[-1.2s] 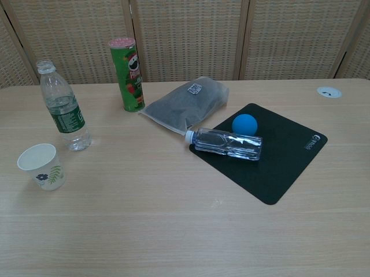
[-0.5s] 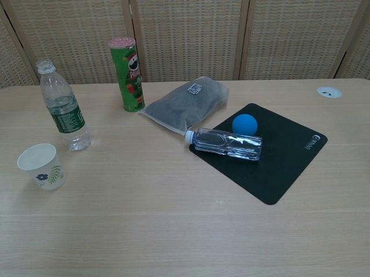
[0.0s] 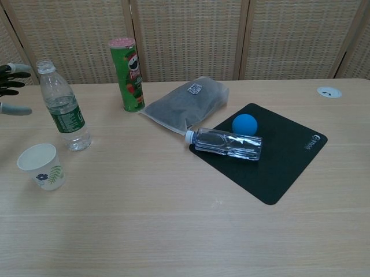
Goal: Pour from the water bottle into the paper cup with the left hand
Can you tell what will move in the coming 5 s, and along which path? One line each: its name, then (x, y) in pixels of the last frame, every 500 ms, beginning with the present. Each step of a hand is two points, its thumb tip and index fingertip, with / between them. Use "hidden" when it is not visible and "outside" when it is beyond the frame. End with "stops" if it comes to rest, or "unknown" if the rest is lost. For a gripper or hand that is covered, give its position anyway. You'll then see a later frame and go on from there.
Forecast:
clear water bottle with green label: (65, 109) (65, 109) (71, 108) (74, 104) (62, 91) (46, 78) hidden hidden (0, 134) stops
five-fingered robot hand: (31, 111)/(31, 69) (64, 110)/(59, 80) (90, 111)/(79, 86) (89, 104)/(90, 97) (77, 92)/(79, 84) (63, 83)/(67, 74) outside outside (0, 142)/(0, 117) (0, 144)/(0, 114) (0, 144)/(5, 110)

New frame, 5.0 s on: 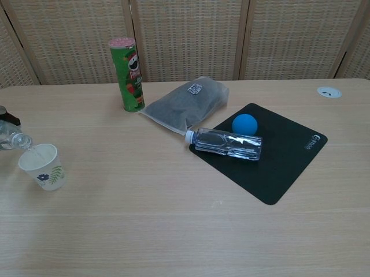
clear water bottle with green label: (0, 134) (0, 130) (0, 119) (6, 92) (39, 83) (63, 95) (67, 104) (66, 108) (62, 109) stops
five-fingered robot hand: (0, 144)/(5, 110) (0, 141)/(2, 110) (2, 134)/(8, 115) (18, 104)/(25, 93) (56, 84)/(59, 78) (79, 93)/(80, 87) (82, 102)/(83, 95) (81, 106)/(81, 93) (77, 109)/(70, 89) (64, 109)/(59, 86) (22, 102)/(27, 68)

